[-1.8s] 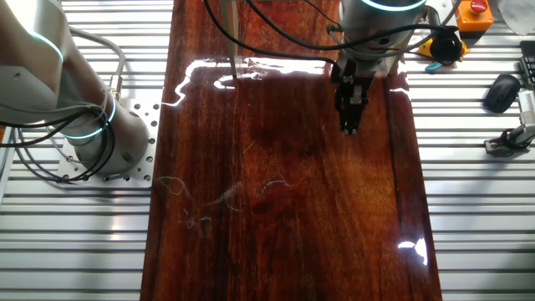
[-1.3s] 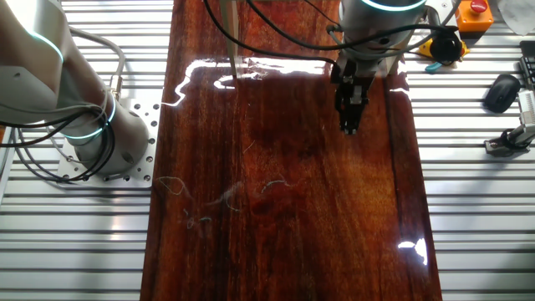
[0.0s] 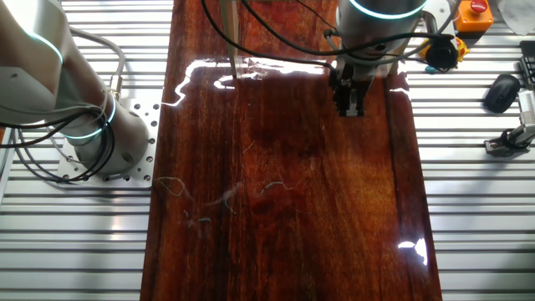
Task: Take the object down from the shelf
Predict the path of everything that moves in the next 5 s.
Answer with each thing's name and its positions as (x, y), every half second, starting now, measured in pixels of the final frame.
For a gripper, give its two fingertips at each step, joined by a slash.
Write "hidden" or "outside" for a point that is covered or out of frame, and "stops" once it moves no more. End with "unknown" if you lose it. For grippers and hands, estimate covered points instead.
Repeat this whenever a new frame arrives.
gripper: (341, 107)/(341, 113) (340, 110)/(340, 110) (340, 110)/(340, 110) (339, 110)/(339, 110) (340, 110)/(340, 110) (346, 79)/(346, 79) (347, 68)/(347, 68) (349, 64)/(349, 64) (354, 32)/(354, 32) (358, 25)/(358, 25) (359, 21)/(359, 21)

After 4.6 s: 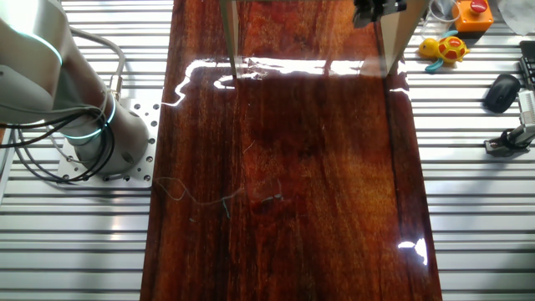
gripper: (358, 25)/(358, 25) (360, 15)/(360, 15) outside outside outside outside outside outside outside outside outside

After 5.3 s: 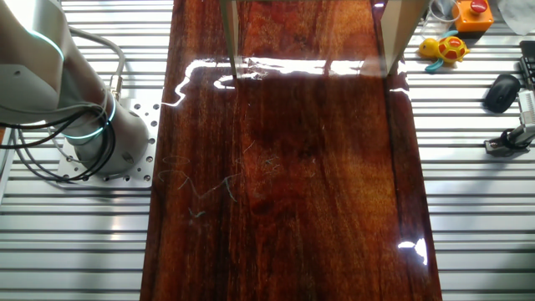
gray box with red button: hidden hidden hidden hidden hidden hidden hidden hidden (350, 0) (355, 1) (360, 9)
gripper: outside outside outside outside outside outside outside outside outside outside outside/(376, 20)

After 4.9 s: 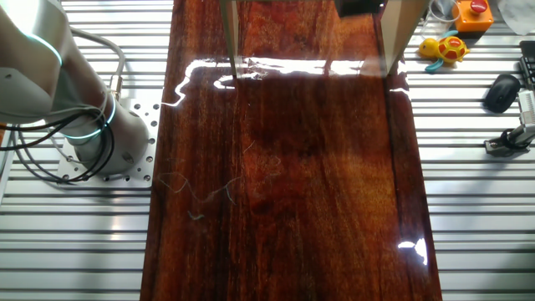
gray box with red button: (358, 2) (364, 24) (364, 32) (363, 56) (362, 76) (360, 93) (357, 103) (357, 110) (354, 128) (354, 131) (354, 139)
gripper: outside/(373, 2) outside/(379, 33) (364, 2)/(381, 37) (361, 47)/(378, 82) (362, 49)/(380, 83) (360, 74)/(374, 107) (355, 82)/(371, 114) (355, 94)/(371, 126) (352, 111)/(368, 143) (354, 111)/(367, 143) (355, 125)/(364, 157)

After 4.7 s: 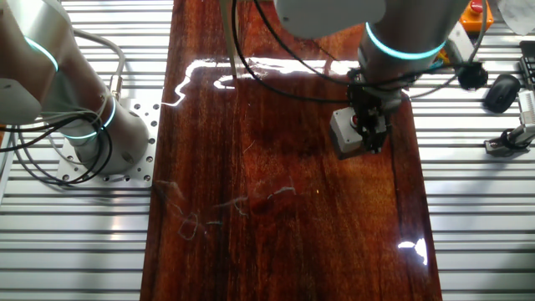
gray box with red button: (354, 132) (354, 144) (354, 143) (354, 149) (354, 154) stops
gripper: (355, 116)/(365, 149) (355, 127)/(364, 159) (356, 129)/(362, 161) (356, 134)/(361, 166) (356, 137)/(361, 169) stops

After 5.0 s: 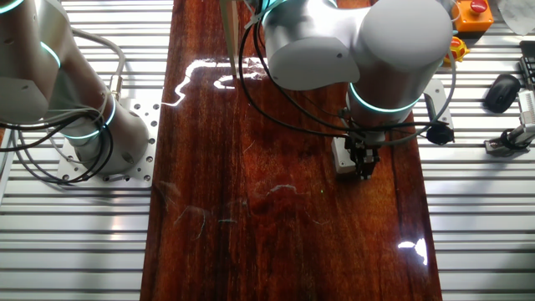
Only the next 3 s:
gripper: (355, 139)/(360, 170) (354, 139)/(361, 171) (355, 133)/(362, 167) (353, 120)/(362, 155) (354, 124)/(361, 146) (356, 135)/(356, 136) (356, 135)/(356, 135)

